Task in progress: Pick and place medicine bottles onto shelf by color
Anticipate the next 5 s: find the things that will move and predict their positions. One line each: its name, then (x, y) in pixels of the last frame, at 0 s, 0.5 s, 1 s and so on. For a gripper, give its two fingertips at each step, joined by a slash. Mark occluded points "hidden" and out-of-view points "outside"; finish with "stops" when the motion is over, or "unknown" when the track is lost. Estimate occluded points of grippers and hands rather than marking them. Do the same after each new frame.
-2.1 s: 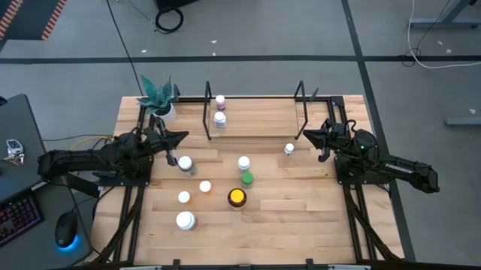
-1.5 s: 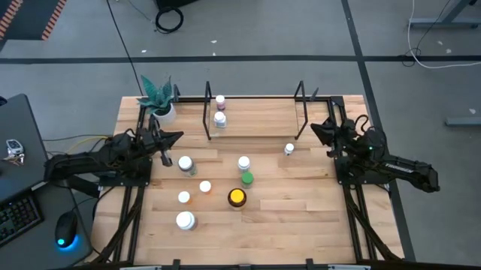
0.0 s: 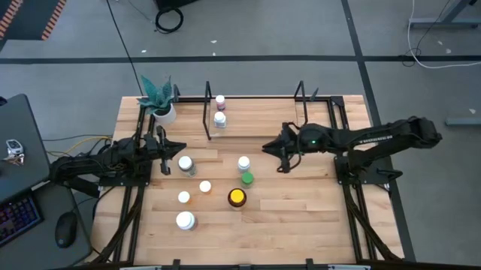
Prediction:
white bottle with white cap: (243, 165) (243, 165) (243, 165) (243, 165) (243, 165) hidden (240, 146) (240, 123) (239, 106) stops
robot's right gripper: (262, 151)/(262, 147) (257, 161)/(258, 150) (244, 165)/(246, 151) (237, 169)/(238, 153) (241, 169)/(243, 154) (243, 165)/(244, 155) (238, 154)/(239, 144) (240, 126)/(242, 116) (238, 106)/(241, 98) (235, 103)/(238, 95) (235, 109)/(237, 100)

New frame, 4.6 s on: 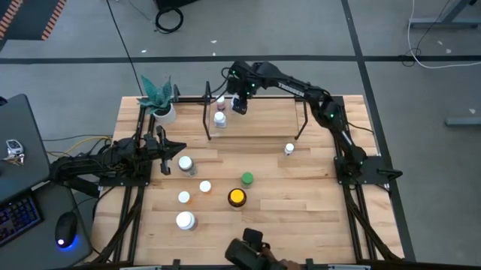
bottle with green cap: (247, 181) (247, 181) (247, 181) (247, 181) (247, 181) (247, 181) (247, 181) (247, 181) (247, 181) (246, 179) (244, 168)
robot's right gripper: (235, 106)/(238, 97) (234, 108)/(237, 99) (232, 110)/(236, 97) (231, 109)/(236, 93) (223, 135)/(224, 117) (227, 161)/(226, 143) (234, 176)/(232, 158) (242, 185)/(239, 167) (250, 189)/(247, 170) stops

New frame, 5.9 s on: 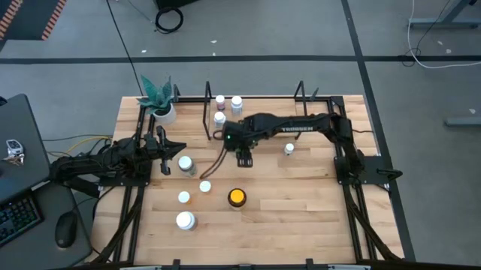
bottle with green cap: (241, 149) (239, 138) (236, 127) (235, 122) stops
robot's right gripper: (239, 156)/(239, 144) (236, 141)/(238, 130) (237, 129)/(240, 119) (237, 128)/(241, 118) (235, 126)/(238, 116) (236, 128)/(239, 118) (235, 130)/(239, 116) (237, 129)/(241, 114) (227, 125)/(230, 108) (225, 121)/(227, 104) (221, 120)/(223, 105)

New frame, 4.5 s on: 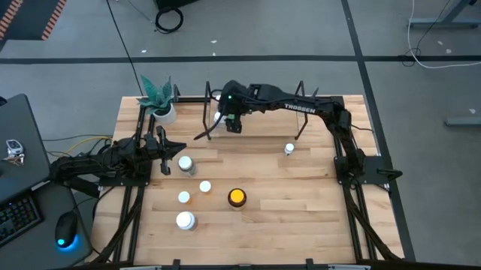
robot's right gripper: (225, 121)/(227, 104) (221, 120)/(223, 105) (222, 119)/(224, 104) (225, 119)/(226, 104) (224, 119)/(227, 106) (225, 114)/(229, 101) (229, 115)/(233, 102) (220, 130)/(222, 116) (224, 181)/(221, 166) (232, 206)/(226, 186) (236, 208)/(231, 188)

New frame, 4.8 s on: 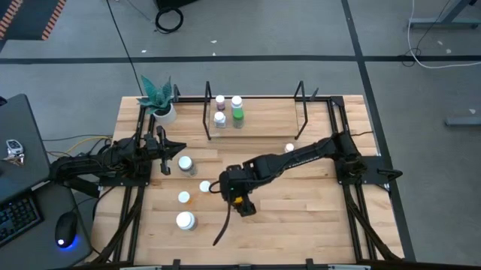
brown bottle with yellow cap: (237, 199) (237, 199) (241, 183) (246, 163) (252, 142) (258, 110) stops
robot's right gripper: (235, 210)/(229, 190) (237, 205)/(232, 189) (236, 200)/(233, 189) (242, 178)/(240, 166) (248, 147)/(248, 135) (254, 114)/(257, 103) (255, 104)/(259, 94) (253, 102)/(258, 93) (252, 103)/(256, 95) (251, 104)/(257, 94) (253, 98)/(259, 87)

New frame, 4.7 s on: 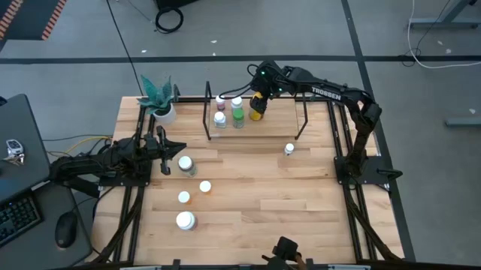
robot's left gripper: (186, 144)/(186, 145) (186, 144)/(186, 145) (186, 144)/(186, 145) (186, 144)/(186, 145) (186, 144)/(186, 145) (186, 143)/(186, 144) (187, 147)/(187, 147) (196, 153)/(196, 157) (187, 151)/(188, 156) (174, 156)/(176, 170) (185, 159)/(189, 176)
robot's right gripper: (252, 102)/(258, 92) (249, 106)/(254, 93) (234, 135)/(236, 120) (235, 159)/(235, 142) (255, 159)/(256, 144) (294, 148)/(294, 132) (316, 149)/(315, 134) (308, 153)/(307, 140) stops

